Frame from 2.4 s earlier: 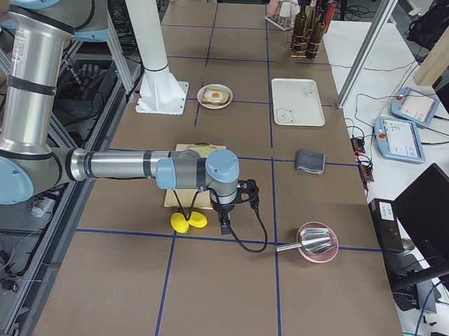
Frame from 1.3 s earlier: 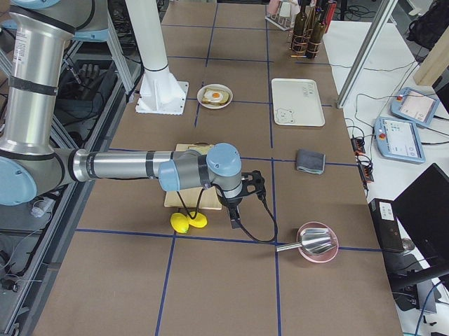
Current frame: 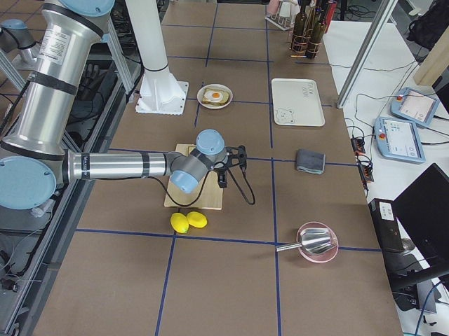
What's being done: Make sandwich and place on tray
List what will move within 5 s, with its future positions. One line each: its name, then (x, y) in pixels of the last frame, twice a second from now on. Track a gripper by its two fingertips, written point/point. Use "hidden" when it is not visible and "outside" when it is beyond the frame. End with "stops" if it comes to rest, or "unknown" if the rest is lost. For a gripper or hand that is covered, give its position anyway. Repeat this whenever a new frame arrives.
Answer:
top bread slice: hidden hidden (202, 157) (202, 157) (202, 157) (202, 157) (203, 157) (207, 149) (213, 137) (221, 115) (226, 98)
robot's right gripper: (223, 163)/(224, 183) (213, 158)/(213, 176) (209, 158)/(210, 171) (206, 158)/(207, 169) (204, 160)/(205, 168) (203, 162)/(204, 168) (204, 164)/(204, 165) (208, 155)/(208, 156) (213, 139)/(213, 140) (223, 118)/(223, 119) (228, 100)/(228, 100)

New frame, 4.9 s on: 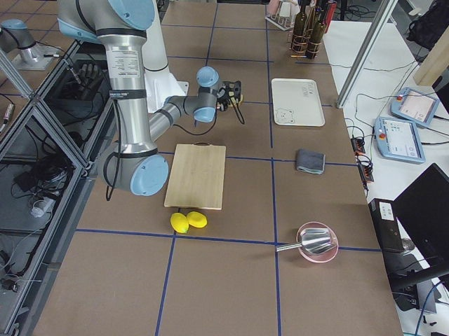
top bread slice: (227, 99) (221, 94) (217, 90) stops
robot's right gripper: (228, 105)/(228, 106) (222, 92)/(222, 92) (213, 94)/(213, 95) (215, 94)/(215, 94) (217, 94)/(217, 95) (218, 91)/(217, 99) (222, 89)/(221, 103) (234, 94)/(235, 108) (249, 121)/(256, 135) (243, 168)/(252, 186) (229, 207)/(235, 231)

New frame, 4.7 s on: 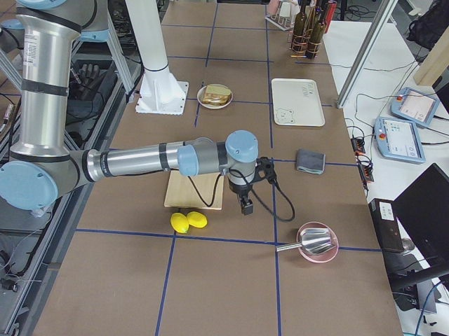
top bread slice: (217, 92) (217, 92) (217, 92) (217, 92) (217, 92) (217, 92) (217, 92) (218, 92) (218, 92) (223, 88) (229, 83)
round white plate: (215, 97) (215, 97) (215, 97) (215, 97) (215, 97) (215, 97) (215, 97) (215, 97) (215, 97) (220, 93) (226, 87)
bottom bread slice: (215, 98) (215, 98) (215, 98) (215, 98) (215, 98) (215, 98) (215, 98) (215, 98) (215, 99) (220, 95) (226, 89)
robot's left gripper: outside outside (261, 16)/(255, 19) (251, 37)/(248, 40) (239, 61)/(237, 64) (225, 79)/(224, 82) (221, 84)/(220, 87) (219, 87)/(219, 89) (219, 88)/(218, 88) (218, 86)/(218, 87) (227, 80)/(227, 80)
robot's right gripper: (235, 190)/(244, 212) (227, 210)/(232, 235) stops

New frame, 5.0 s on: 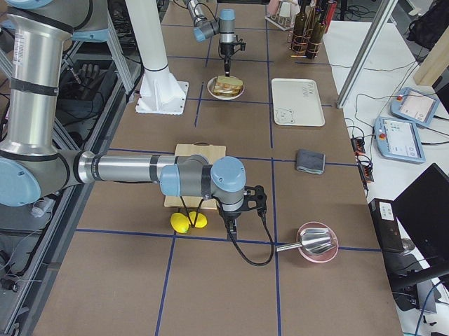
top bread slice: (229, 83) (245, 81) (264, 80) (287, 82) (299, 86) (303, 90) (303, 95) (303, 99) stops
round white plate: (226, 87) (241, 86) (259, 86) (281, 88) (294, 91) (298, 94) (297, 97) stops
bottom bread slice: (226, 89) (241, 88) (259, 87) (282, 89) (295, 93) (297, 95) (296, 98) stops
robot's left gripper: (227, 80)/(227, 80) (240, 75)/(240, 75) (257, 77)/(257, 77) (280, 78)/(280, 78) (293, 80)/(293, 80) (293, 86)/(293, 86) (291, 88)/(292, 90) (296, 80)/(297, 86) (298, 67)/(298, 73) (289, 48)/(287, 53) (282, 21)/(277, 28)
robot's right gripper: (230, 210)/(232, 235) (230, 210)/(231, 235) (230, 210)/(231, 235) (230, 210)/(232, 235) (230, 211)/(231, 236) (230, 211)/(232, 236) (231, 210)/(232, 235) (233, 209)/(235, 234) (234, 208)/(236, 233) (234, 209)/(237, 234) (236, 209)/(241, 233)

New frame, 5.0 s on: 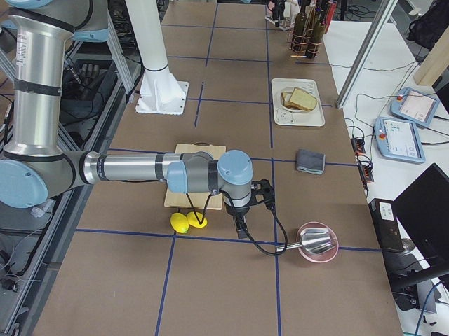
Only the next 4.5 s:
robot's left gripper: (282, 21)/(277, 28) (276, 1)/(271, 8) outside outside outside outside outside stops

